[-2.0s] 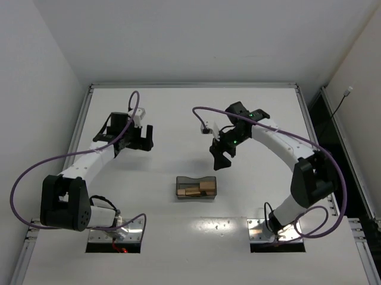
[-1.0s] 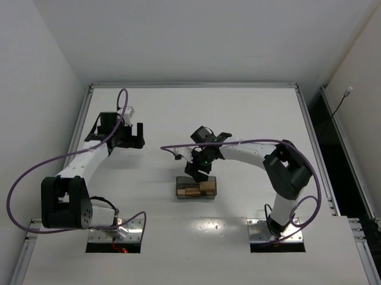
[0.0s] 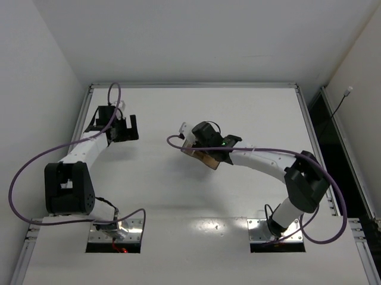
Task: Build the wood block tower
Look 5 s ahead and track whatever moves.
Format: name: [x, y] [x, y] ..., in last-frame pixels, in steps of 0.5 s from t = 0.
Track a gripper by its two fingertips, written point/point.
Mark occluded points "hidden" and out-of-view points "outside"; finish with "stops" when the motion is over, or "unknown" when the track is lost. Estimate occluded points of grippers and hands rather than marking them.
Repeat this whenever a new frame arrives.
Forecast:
smoky transparent plastic bin: [202, 153] [209, 149] [209, 152] [215, 147] [211, 150] [219, 142] [245, 131] [274, 120] [278, 121] stops
long plain wood block: [211, 162] hidden [217, 162] [219, 160] hidden hidden hidden [208, 159] stops
long striped wood block: [199, 155] hidden hidden hidden [184, 176] [181, 180] stops
small wood cube: [188, 150] hidden hidden hidden [171, 176] [167, 183] stops
robot's left gripper: [120, 138]/[139, 136] [117, 139]/[136, 136] [117, 139]/[136, 136] [116, 139]/[136, 136] [116, 138]/[135, 135] [118, 138]/[137, 136] [126, 133]/[144, 135] [128, 131]/[146, 133] [130, 133]/[148, 135] [131, 131]/[148, 132] [192, 151]/[200, 166]
robot's right gripper: [207, 144]/[207, 144] [211, 140]/[211, 140] [213, 144]/[213, 144] [217, 140]/[217, 140] [218, 137]/[218, 137] [220, 136]/[220, 136] [255, 94]/[255, 94] [279, 121]/[279, 121] [285, 119]/[286, 119] [277, 124]/[288, 122] [262, 124]/[278, 115]

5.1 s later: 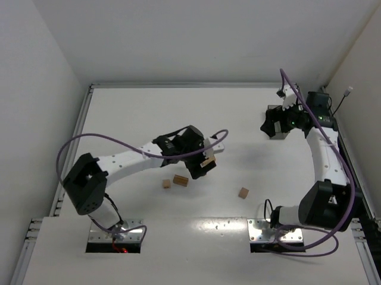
long plain wood block: [208, 159] hidden hidden [202, 152] [205, 143] [208, 146] [209, 147] [208, 145] [209, 138] [208, 137] [203, 147]
robot's left gripper: [198, 157]/[204, 173] [207, 153]/[213, 168] [205, 158]/[207, 163] [194, 149]/[197, 152] [204, 149]/[205, 151] [208, 150]/[208, 153] [209, 153]/[209, 155] [208, 151]/[209, 154] [201, 141]/[205, 149] [165, 121]/[171, 123] [139, 114]/[153, 113]
robot's right gripper: [261, 128]/[277, 119] [261, 130]/[277, 121] [262, 131]/[278, 123] [250, 135]/[259, 126] [223, 140]/[221, 130] [211, 149]/[207, 140] [210, 150]/[207, 144] [209, 149]/[208, 147] [210, 142]/[210, 139] [207, 134]/[208, 131] [203, 147]/[205, 143]

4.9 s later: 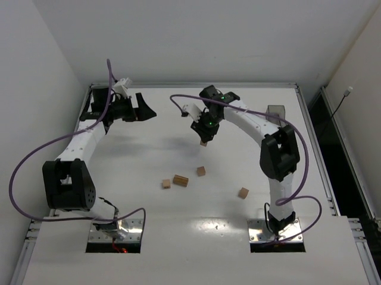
long plain wood block: [204, 140] [199, 154] [195, 153] stops
robot's left gripper: [143, 115]/[156, 114] [130, 116]/[144, 114] [129, 117]/[143, 114] [129, 117]/[143, 114] [129, 117]/[143, 114] [129, 118]/[144, 115] [127, 118]/[142, 115] [118, 123]/[133, 119] [169, 161]/[171, 179] [177, 171]/[174, 186] [185, 176]/[181, 189]
robot's right gripper: [203, 141]/[205, 138] [197, 156]/[198, 153] [196, 158]/[196, 154] [194, 154]/[194, 150] [194, 154]/[194, 151] [194, 156]/[194, 146] [193, 154]/[193, 138] [208, 126]/[214, 107] [245, 137]/[257, 121] [252, 135]/[266, 122] [252, 137]/[265, 125]

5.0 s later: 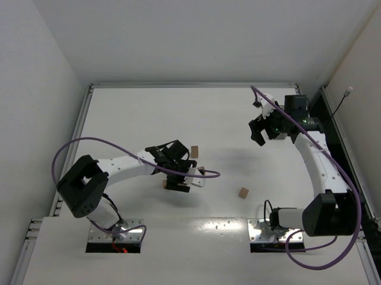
long striped wood block: [180, 180] hidden [187, 146] [190, 148] [193, 150] [195, 151] [196, 153] [196, 154] stops
robot's left gripper: [186, 176]/[181, 190] [187, 183]/[185, 186] [192, 153]/[193, 157] [193, 144]/[194, 147] [196, 146]/[197, 149] [200, 149]/[200, 152] [201, 150]/[201, 153] [200, 151]/[201, 154] [200, 152]/[200, 155] [200, 148]/[201, 156] [197, 149]/[199, 157]
robot's right gripper: [251, 137]/[265, 125] [250, 138]/[262, 127] [239, 140]/[246, 127] [225, 144]/[225, 132] [213, 148]/[211, 138] [205, 151]/[202, 142] [201, 151]/[200, 146] [201, 152]/[200, 148] [201, 152]/[200, 151] [201, 154]/[200, 152] [203, 156]/[203, 154]

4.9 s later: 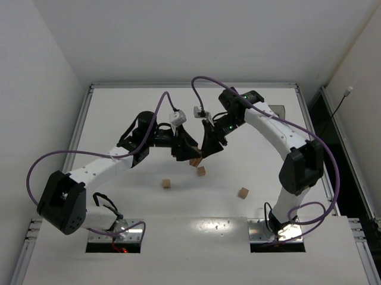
long striped wood block: [196, 158] [201, 147] [198, 135] [198, 140] [197, 143] [196, 143] stops
robot's left gripper: [199, 148]/[200, 156] [180, 150]/[186, 161] [153, 145]/[164, 150] [142, 134]/[153, 137] [137, 131]/[148, 133] stops
robot's right gripper: [202, 156]/[201, 153] [209, 151]/[209, 148] [202, 136]/[202, 133] [200, 139]/[200, 136] [198, 141]/[198, 138] [197, 141]/[197, 138] [197, 143]/[197, 140] stops

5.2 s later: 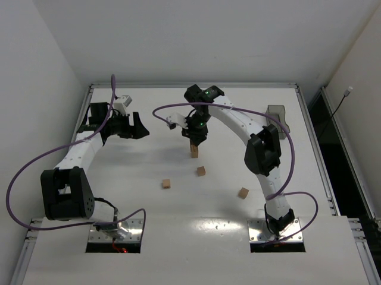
robot's left gripper: [138, 131]/[149, 133] [138, 131]/[149, 133] [139, 131]/[149, 133] [138, 131]/[151, 133] [137, 131]/[151, 133] [137, 131]/[151, 132] [137, 131]/[151, 132] [136, 131]/[150, 132] [136, 133]/[150, 136] [133, 133]/[148, 136] [180, 155]/[184, 173]
robot's right gripper: [195, 144]/[194, 141] [195, 144]/[194, 141] [194, 142]/[194, 140] [194, 142]/[194, 140] [196, 144]/[196, 141] [196, 144]/[196, 141] [196, 146]/[195, 139] [200, 144]/[199, 134] [243, 175]/[244, 165] [236, 183]/[239, 176] [247, 161]/[254, 153]

